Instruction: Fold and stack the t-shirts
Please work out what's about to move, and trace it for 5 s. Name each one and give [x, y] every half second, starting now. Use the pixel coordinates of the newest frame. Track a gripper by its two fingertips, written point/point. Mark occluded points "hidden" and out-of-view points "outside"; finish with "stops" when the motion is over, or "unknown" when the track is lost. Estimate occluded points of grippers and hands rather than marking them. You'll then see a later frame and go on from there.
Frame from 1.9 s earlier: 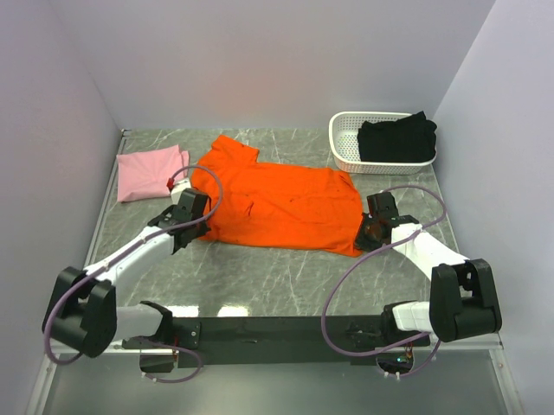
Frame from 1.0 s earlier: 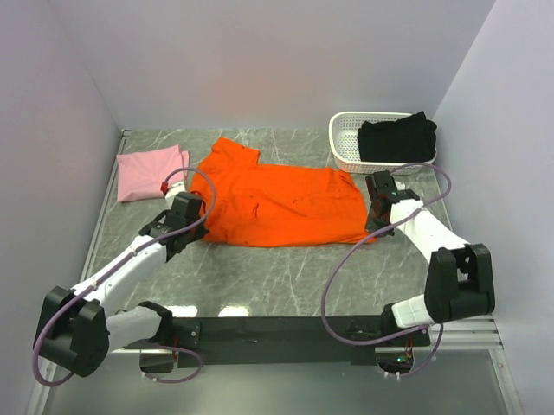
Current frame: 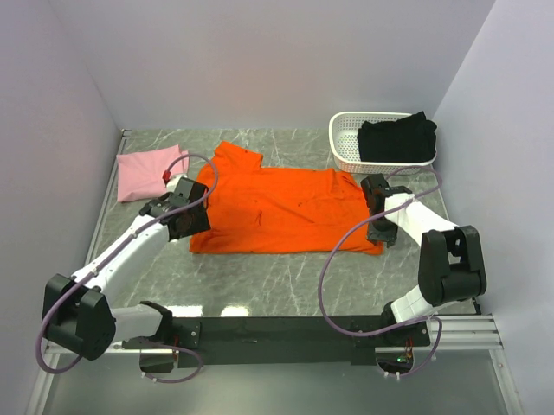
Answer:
orange t-shirt: [279, 207] [278, 208] [278, 208] [272, 220] [268, 234] [269, 244] stops
robot's left gripper: [179, 233]/[201, 227] [232, 218]/[257, 216] [243, 234]/[268, 233] [232, 248]/[257, 246] [238, 260]/[264, 258] [229, 252]/[259, 250] [209, 171]/[234, 163] [214, 157]/[232, 153] [217, 167]/[230, 164] [219, 170]/[225, 169] [221, 170]/[221, 170]
robot's right gripper: [378, 244]/[388, 246] [357, 219]/[373, 223] [320, 237]/[335, 238] [311, 246]/[327, 247] [308, 266]/[324, 268] [319, 281]/[337, 284] [309, 235]/[330, 237] [312, 244]/[331, 245] [314, 246]/[333, 248] [315, 249]/[334, 251] [329, 229]/[348, 234]

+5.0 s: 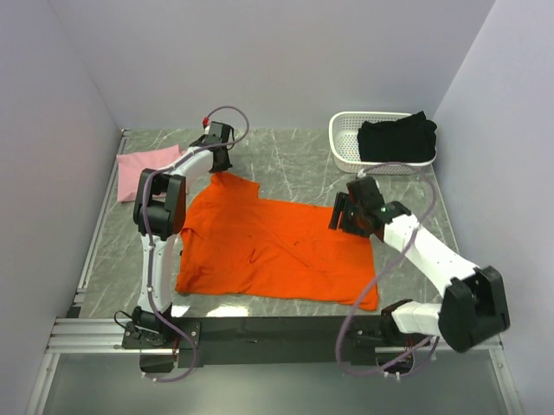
robot's left gripper: [221, 170]/[221, 170] [223, 157]/[223, 157] [224, 158]/[224, 158] [223, 158]/[223, 158] [223, 159]/[223, 159] [223, 159]/[223, 159] [223, 159]/[223, 159] [223, 159]/[223, 159] [223, 159]/[223, 159] [223, 159]/[223, 159] [214, 168]/[214, 168]
robot's right gripper: [330, 226]/[350, 231] [339, 206]/[354, 208] [349, 210]/[357, 211] [351, 214]/[357, 214] [350, 214]/[358, 214] [349, 215]/[357, 215] [347, 211]/[357, 211] [349, 214]/[354, 214] [350, 215]/[354, 215] [355, 212]/[355, 212] [365, 214]/[365, 214]

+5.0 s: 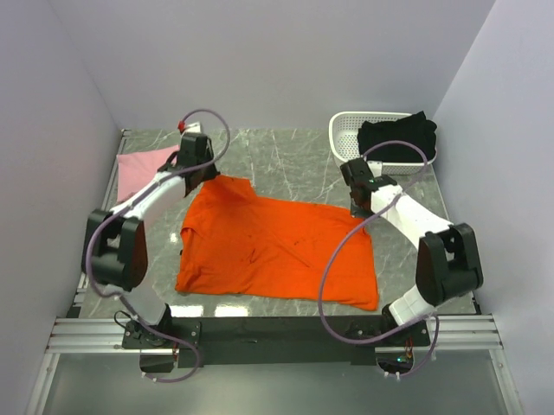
orange t-shirt: [271, 246] [275, 253] [275, 261] [274, 263] [272, 265] [272, 265] [272, 265] [272, 264] [273, 264] [276, 262] [283, 256]
robot's left gripper: [213, 171]/[213, 171] [194, 202]/[194, 202] [181, 211]/[181, 211] [180, 224]/[180, 224] [166, 230]/[185, 214] [212, 244]/[235, 235] [229, 245]/[253, 239] [229, 241]/[253, 236] [228, 240]/[253, 236] [226, 241]/[251, 236] [222, 243]/[248, 238]
robot's right gripper: [366, 216]/[366, 216] [370, 225]/[370, 225] [369, 236]/[369, 236] [369, 250]/[369, 250] [350, 258]/[370, 257] [351, 242]/[369, 246] [355, 257]/[370, 262] [356, 258]/[364, 261] [364, 253]/[368, 255] [371, 251]/[371, 251] [374, 241]/[374, 241]

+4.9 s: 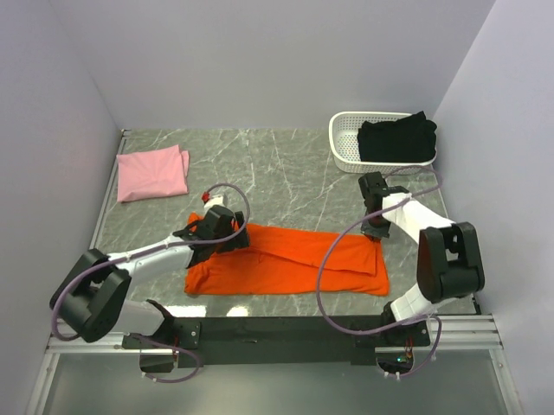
orange t-shirt: [282, 259] [287, 245] [287, 233] [287, 233] [285, 231] [281, 227] stops
robot's left gripper: [222, 244]/[248, 239] [228, 228]/[255, 224] [232, 187]/[258, 185] [225, 180]/[253, 176] [220, 226]/[245, 222] [217, 218]/[243, 212] [211, 220]/[238, 215] stops
robot's right gripper: [374, 240]/[374, 240] [379, 231]/[379, 231] [371, 216]/[380, 219] [373, 236]/[385, 241] [368, 245]/[380, 250] [363, 244]/[375, 250] [359, 249]/[372, 254] [359, 257]/[371, 261] [367, 257]/[367, 257] stops

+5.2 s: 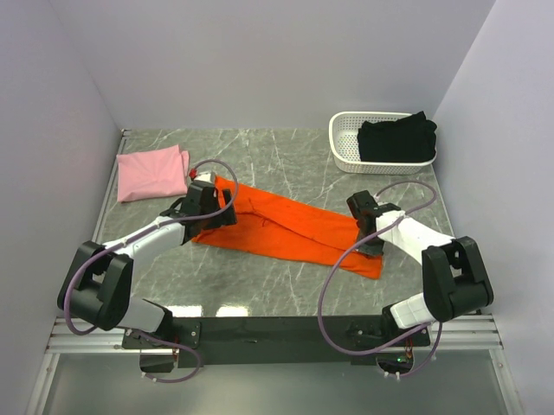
orange t-shirt: [279, 227] [280, 227] [284, 230] [287, 232] [288, 232] [289, 232] [290, 232] [288, 232] [283, 231] stops
robot's left gripper: [208, 221]/[235, 217] [207, 222]/[233, 217] [206, 222]/[233, 217] [202, 222]/[228, 215] [192, 231]/[217, 222] [190, 245]/[204, 238] [197, 243]/[199, 242] [197, 230]/[197, 230] [192, 222]/[192, 222] [192, 215]/[192, 215] [192, 211]/[192, 211]
robot's right gripper: [369, 256]/[369, 256] [374, 248]/[374, 248] [380, 259]/[380, 259] [378, 261]/[378, 261] [377, 259]/[377, 259] [369, 253]/[369, 253] [367, 253]/[367, 253] [369, 257]/[369, 257] [363, 265]/[363, 265] [360, 274]/[360, 274] [357, 276]/[357, 276]

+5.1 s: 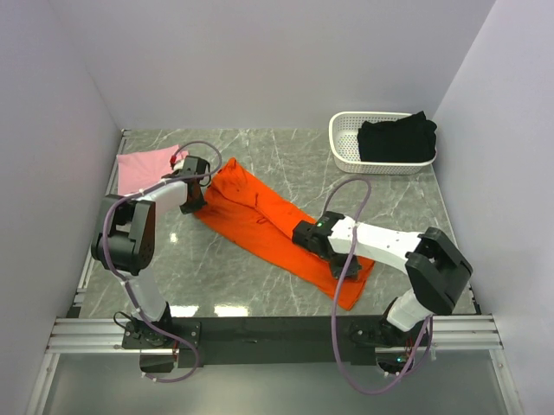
robot's left gripper: [192, 210]/[192, 210] [187, 208]/[197, 204] [188, 183]/[213, 175] [243, 199]/[266, 197] [246, 213]/[269, 211] [237, 181]/[260, 178] [240, 194]/[260, 194] [245, 196]/[259, 198] [246, 200]/[246, 200] [234, 207]/[234, 207] [217, 216]/[237, 212]
robot's right gripper: [356, 277]/[356, 277] [335, 289]/[346, 285] [301, 257]/[323, 254] [317, 258]/[337, 259] [320, 243]/[339, 248] [329, 246]/[349, 250] [332, 237]/[352, 242] [333, 243]/[352, 247] [333, 243]/[353, 248] [332, 246]/[352, 250] [327, 251]/[346, 254]

